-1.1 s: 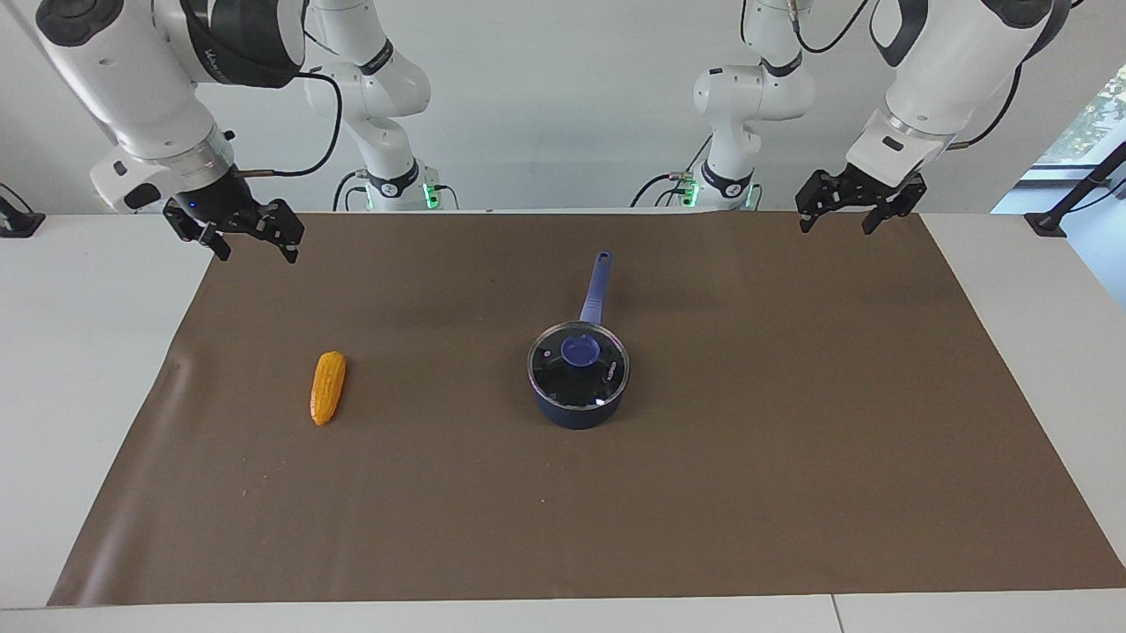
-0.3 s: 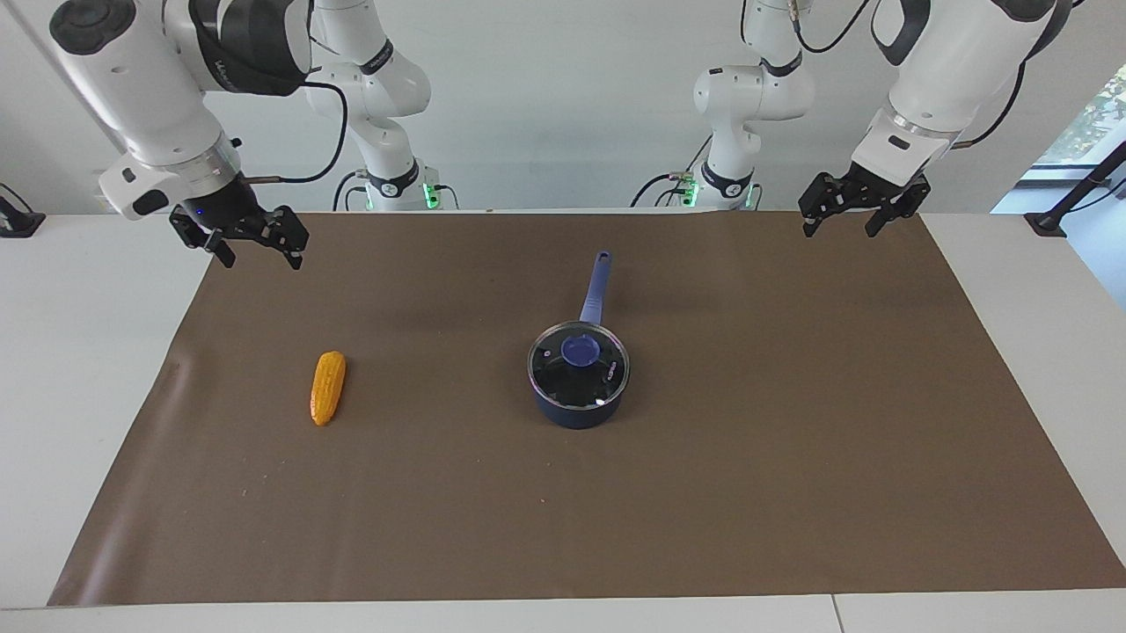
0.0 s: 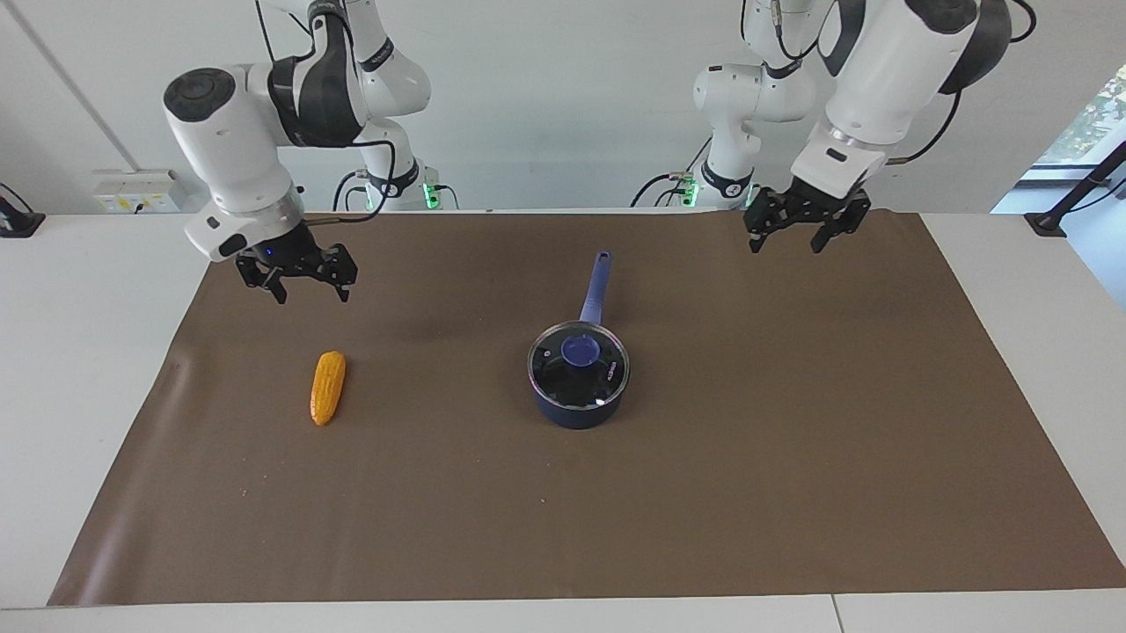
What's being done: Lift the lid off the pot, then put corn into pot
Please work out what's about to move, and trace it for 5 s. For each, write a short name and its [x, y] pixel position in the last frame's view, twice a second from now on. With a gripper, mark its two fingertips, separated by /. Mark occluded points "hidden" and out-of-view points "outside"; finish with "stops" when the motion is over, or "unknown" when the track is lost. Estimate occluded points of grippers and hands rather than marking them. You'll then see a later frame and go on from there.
yellow corn cob: [327, 387] [327, 387] [327, 387] [327, 387] [324, 385] [335, 378] [364, 367] [369, 355] [412, 353] [528, 348] [583, 364]
glass lid with blue knob: [579, 364] [579, 364] [579, 364] [579, 364] [579, 364] [579, 364] [579, 364] [582, 362] [616, 345] [774, 346] [884, 366]
robot's left gripper: [756, 248]/[813, 248] [612, 323]/[667, 319] [557, 351]/[611, 348] [559, 359]/[612, 357] [555, 358]/[607, 358] [551, 356]/[603, 356] [561, 359]/[598, 359] [562, 359]/[598, 359] [598, 332]/[636, 329] [798, 335]/[838, 334] [878, 364]/[914, 365]
robot's right gripper: [285, 300]/[342, 299] [310, 365]/[349, 366] [311, 373]/[349, 374] [316, 378]/[350, 379] [318, 373]/[339, 373] [318, 368]/[341, 366] [353, 349]/[377, 346] [368, 339]/[392, 335] [399, 339]/[423, 335] [541, 332]/[564, 329] [569, 358]/[591, 356]

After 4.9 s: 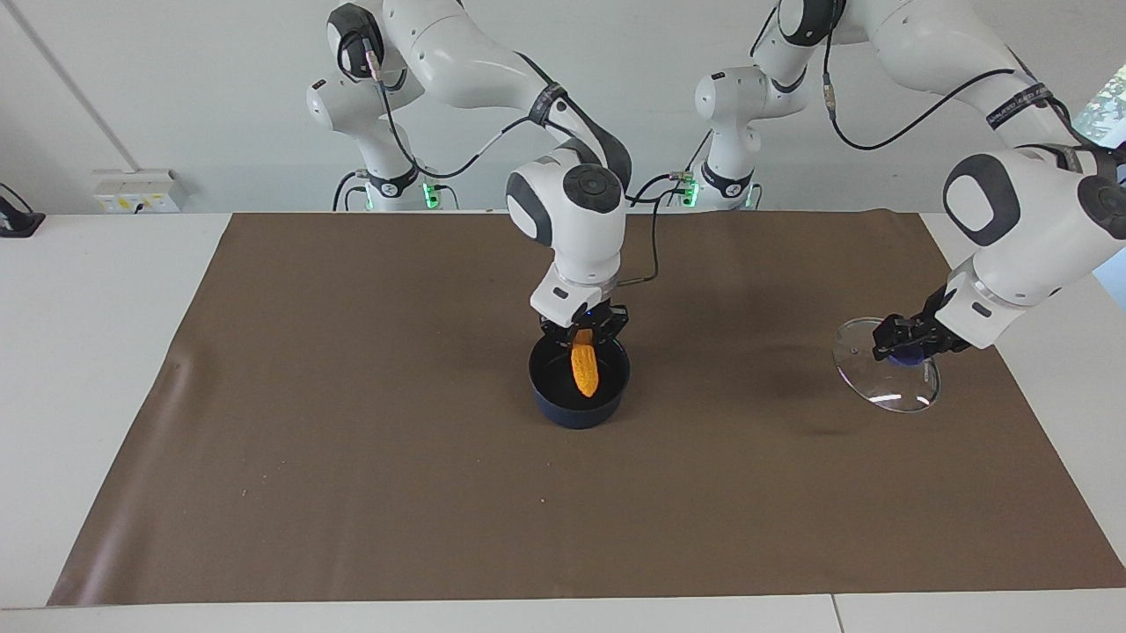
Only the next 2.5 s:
glass lid with blue knob: [887, 364] [872, 374] [860, 378] [851, 379] stops
robot's left gripper: [882, 357]/[918, 358] [858, 371]/[892, 373] [845, 373]/[878, 376] [846, 368]/[896, 373] [869, 286]/[926, 287] [846, 252]/[901, 251]
robot's right gripper: [571, 353]/[592, 351] [568, 364]/[590, 362] [539, 359]/[588, 357] [354, 323]/[419, 324] [264, 286]/[329, 285] [241, 267]/[308, 265]

